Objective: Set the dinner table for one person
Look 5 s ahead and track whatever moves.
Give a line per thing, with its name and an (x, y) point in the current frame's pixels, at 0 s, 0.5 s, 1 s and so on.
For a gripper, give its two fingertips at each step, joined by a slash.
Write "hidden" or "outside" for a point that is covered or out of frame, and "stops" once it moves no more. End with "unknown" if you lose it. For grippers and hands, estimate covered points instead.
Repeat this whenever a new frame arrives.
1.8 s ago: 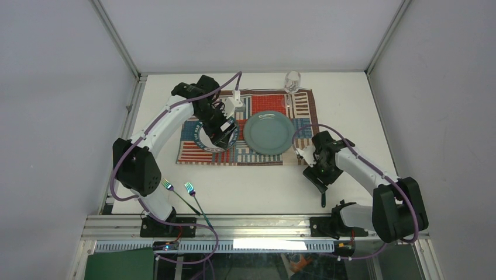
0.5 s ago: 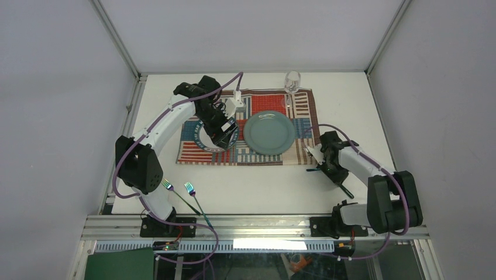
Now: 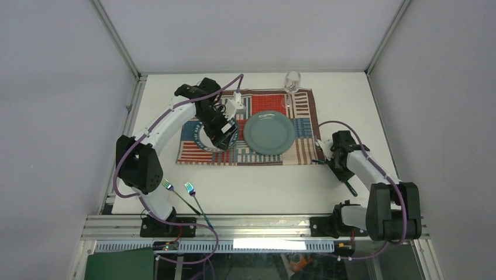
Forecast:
gold knife with dark handle: (343, 179) (337, 160) (330, 144) (323, 139) (315, 134) (311, 132) stops
iridescent spoon with blue handle: (333, 166) (341, 156) (348, 149) stops
robot's right gripper: (343, 180)/(345, 179) (340, 166)/(342, 165) (329, 147)/(330, 146) (316, 137)/(318, 136) (315, 136)/(316, 136) (311, 136)/(312, 135) (309, 135)/(314, 133) (334, 134)/(342, 132) (343, 145)/(351, 143) (345, 147)/(352, 145) (347, 148)/(348, 148)

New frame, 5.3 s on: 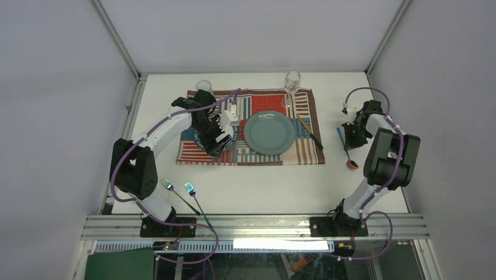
iridescent spoon with blue handle: (346, 149) (341, 146) (335, 140) hidden hidden (302, 152) (305, 151) (309, 150) (305, 151) stops
robot's left gripper: (214, 143)/(220, 157) (214, 144)/(220, 157) (214, 145)/(220, 158) (217, 137)/(224, 148) (219, 126)/(228, 137) (219, 125)/(228, 135) (215, 125)/(224, 136) stops
robot's right gripper: (346, 149)/(346, 149) (340, 146)/(340, 146) (330, 135)/(330, 135) (333, 134)/(333, 134) (321, 137)/(321, 137) (303, 146)/(303, 146) (306, 148)/(306, 148) (313, 147)/(313, 147) (308, 148)/(307, 148) (304, 147)/(299, 141) (297, 102)/(303, 88)

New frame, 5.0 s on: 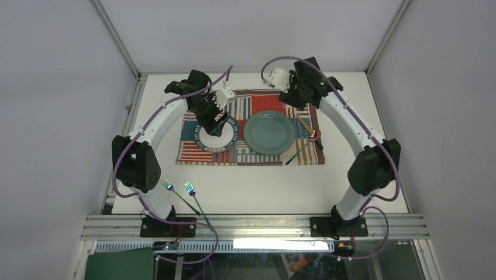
iridescent spoon with blue handle: (303, 148) (303, 148) (303, 148) (303, 148) (303, 148) (303, 148) (305, 147) (323, 143) (338, 139) (326, 140) (314, 140)
robot's left gripper: (212, 123)/(220, 135) (212, 121)/(221, 133) (207, 124)/(217, 135) (206, 126)/(216, 137) (206, 126)/(216, 136) (206, 128)/(216, 138) (206, 128)/(216, 138) (206, 128)/(216, 138) (206, 132)/(215, 142) stops
robot's right gripper: (297, 103)/(303, 89) (306, 108)/(325, 108) (293, 114)/(308, 127) (298, 134)/(316, 146) (300, 136)/(312, 146) (301, 140)/(310, 147) (306, 144)/(306, 144) (309, 128)/(309, 128) (336, 128)/(336, 128) (314, 123)/(314, 123) (303, 135)/(303, 135)

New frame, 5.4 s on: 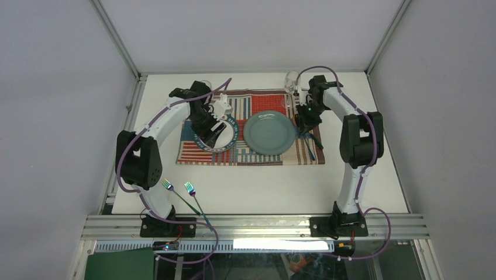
robot's left gripper: (204, 136)/(213, 147) (204, 137)/(213, 147) (203, 138)/(213, 148) (203, 139)/(212, 149) (203, 139)/(212, 150) (204, 140)/(213, 150) (203, 140)/(212, 150) (203, 140)/(212, 150) (203, 140)/(212, 150) (193, 134)/(205, 144) (186, 139)/(197, 148)
robot's right gripper: (301, 134)/(301, 134) (304, 134)/(304, 134) (306, 135)/(306, 135) (306, 135)/(306, 135) (306, 136)/(306, 136) (306, 138)/(306, 138) (305, 139)/(307, 138) (318, 128)/(321, 127) (317, 134)/(320, 133) (319, 126)/(329, 124) (324, 126)/(338, 123)

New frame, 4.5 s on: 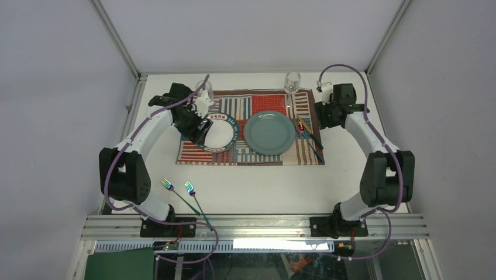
robot's left gripper: (191, 134)/(203, 144) (186, 139)/(198, 147) (187, 148)/(197, 157) (179, 170)/(189, 180) (176, 170)/(187, 181) (166, 155)/(183, 167) (155, 133)/(178, 142) (149, 130)/(174, 136) (145, 125)/(170, 132) (146, 128)/(171, 135) (146, 130)/(172, 137)
robot's right gripper: (320, 125)/(331, 122) (324, 127)/(338, 124) (323, 131)/(336, 128) (320, 131)/(333, 128) (277, 140)/(287, 131) (242, 176)/(248, 163) (210, 188)/(219, 177) (197, 205)/(205, 194) (190, 203)/(197, 194) (192, 203)/(196, 198) (195, 198)/(195, 198)

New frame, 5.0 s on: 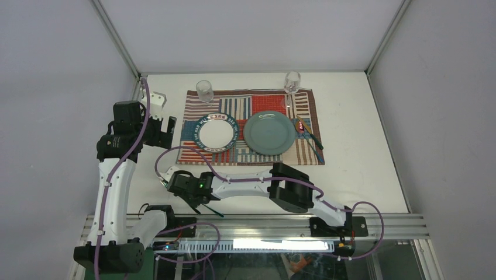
iridescent fork with teal handle: (201, 203) (214, 182) (213, 158) (217, 139) stops
robot's left gripper: (146, 130)/(172, 137) (147, 127)/(172, 134) (147, 126)/(172, 132) (150, 129)/(174, 135) (152, 134)/(176, 140) (152, 134)/(176, 141) (153, 136)/(177, 143) (156, 137)/(179, 145) (164, 162)/(179, 169) (162, 180)/(175, 190) (163, 173)/(174, 187)
robot's right gripper: (195, 197)/(195, 197) (206, 179)/(206, 179) (210, 145)/(210, 145) (214, 129)/(214, 129) (220, 135)/(220, 135) (217, 134)/(217, 134) (216, 137)/(222, 134) (221, 141)/(235, 133) (261, 99)/(284, 90) (278, 106)/(301, 96) (272, 102)/(293, 91)

